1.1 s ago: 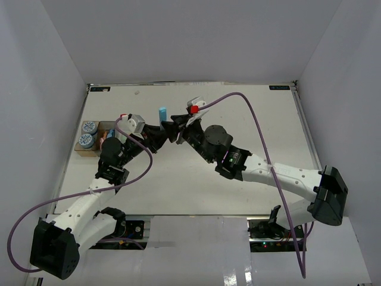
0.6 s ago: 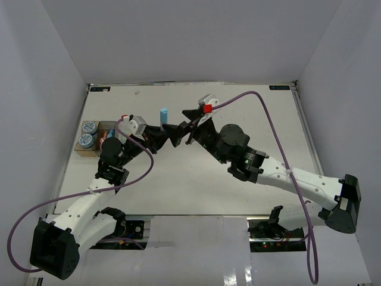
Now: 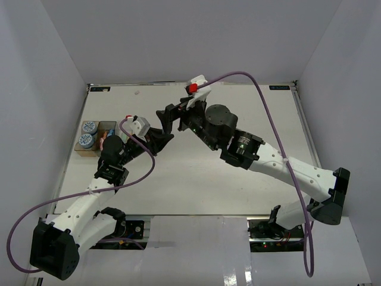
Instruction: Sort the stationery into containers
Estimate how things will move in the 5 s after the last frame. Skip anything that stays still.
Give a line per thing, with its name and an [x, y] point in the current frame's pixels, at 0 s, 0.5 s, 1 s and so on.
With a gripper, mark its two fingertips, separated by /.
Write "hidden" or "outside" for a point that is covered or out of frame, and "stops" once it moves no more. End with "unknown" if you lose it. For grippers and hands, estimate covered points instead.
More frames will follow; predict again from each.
robot's left gripper: [172, 132]/[174, 134] [173, 134]/[175, 136] [180, 143]/[182, 146] [181, 144]/[182, 148] [181, 145]/[182, 148] [181, 146]/[182, 150] [182, 146]/[183, 149] [184, 143]/[184, 146] [178, 135]/[179, 138] [145, 136]/[148, 136] [123, 142]/[127, 142]
robot's right gripper: [157, 111]/[180, 99] [159, 117]/[177, 105] [185, 121]/[194, 103] [175, 131]/[179, 115] [174, 130]/[176, 121] [173, 133]/[174, 128] [175, 134]/[175, 129] [176, 133]/[177, 128] [187, 154]/[191, 136] [207, 161]/[216, 143] [218, 170]/[229, 152]

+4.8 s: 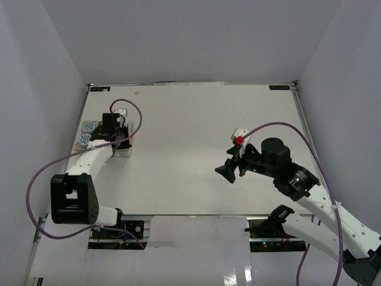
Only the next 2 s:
robot's left gripper: [125, 144]/[128, 144] [115, 142]/[130, 141] [101, 122]/[122, 119] [93, 152]/[116, 147] [81, 167]/[103, 162]
robot's right gripper: [215, 169]/[226, 152] [221, 169]/[233, 152] [242, 155]/[261, 143] [267, 149]/[290, 143] [270, 149]/[294, 145]

